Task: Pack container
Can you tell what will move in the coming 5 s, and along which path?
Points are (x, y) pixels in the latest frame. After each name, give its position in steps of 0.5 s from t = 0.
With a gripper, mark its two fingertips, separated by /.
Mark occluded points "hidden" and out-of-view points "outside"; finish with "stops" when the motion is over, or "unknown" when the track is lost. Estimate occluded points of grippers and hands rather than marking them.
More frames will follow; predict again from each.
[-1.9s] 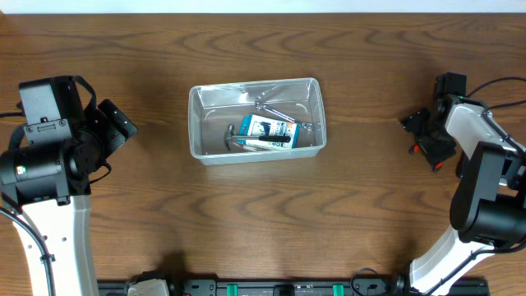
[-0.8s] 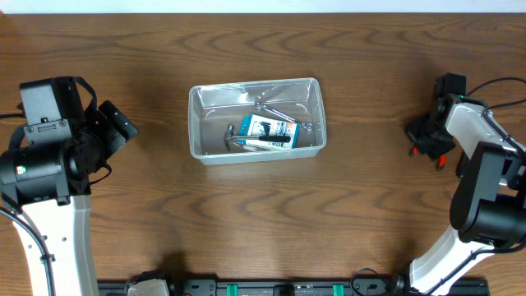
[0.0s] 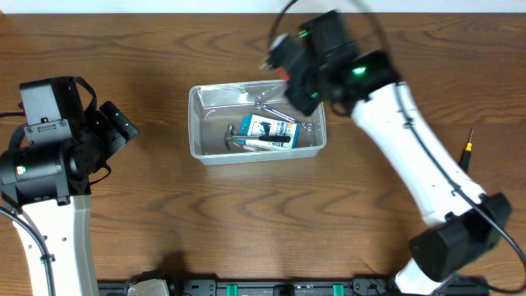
red-handled pliers: (280, 72) (256, 125) (258, 129) stops
black and yellow screwdriver: (466, 155) (466, 155) (466, 155) (466, 155) (466, 155) (466, 155) (466, 155) (466, 155) (458, 155) (416, 77) (280, 87)
robot's right gripper: (288, 91)/(288, 91) (265, 139)/(268, 133) (286, 99)/(318, 74) (470, 96)/(518, 120) (473, 142)/(507, 171) (451, 147)/(483, 170) (454, 151)/(479, 168) (460, 158)/(470, 164) (461, 160)/(463, 161) (420, 86)/(423, 86) (267, 91)/(269, 89)

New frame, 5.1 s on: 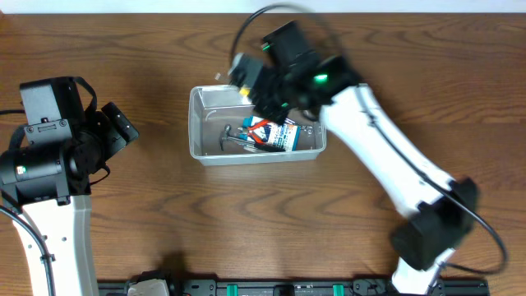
black and yellow screwdriver: (249, 94) hidden (245, 109) stops
robot's left gripper: (76, 149)/(119, 119) (76, 149)/(119, 119) (85, 136)/(137, 119) (106, 143)/(162, 137) (93, 152)/(152, 145) (69, 203)/(131, 192) (53, 272)/(115, 258) (84, 217)/(140, 204) (131, 181)/(176, 172) (138, 183)/(182, 176) (140, 184)/(183, 177)
robot's right gripper: (254, 106)/(256, 103) (250, 142)/(261, 109) (295, 67)/(334, 40) (385, 53)/(441, 50) (431, 54)/(489, 61) (434, 126)/(489, 135) (411, 234)/(468, 229) (401, 193)/(455, 188) (377, 183)/(421, 180) (376, 185)/(419, 182) (383, 195)/(427, 193)

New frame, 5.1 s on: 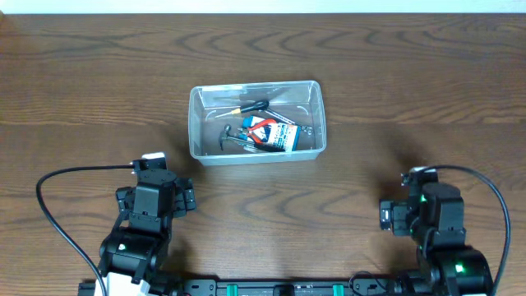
robot's left gripper: (140, 184)/(183, 178) (140, 184)/(183, 178) (140, 184)/(183, 178) (140, 184)/(183, 178) (140, 184)/(183, 178) (140, 184)/(183, 178) (104, 196)/(151, 179) (123, 168)/(169, 161) (142, 167)/(187, 167) stops
robot's right gripper: (385, 199)/(430, 198) (393, 177)/(442, 177) (393, 162)/(439, 167) (383, 164)/(429, 165) (376, 166)/(421, 163) stops

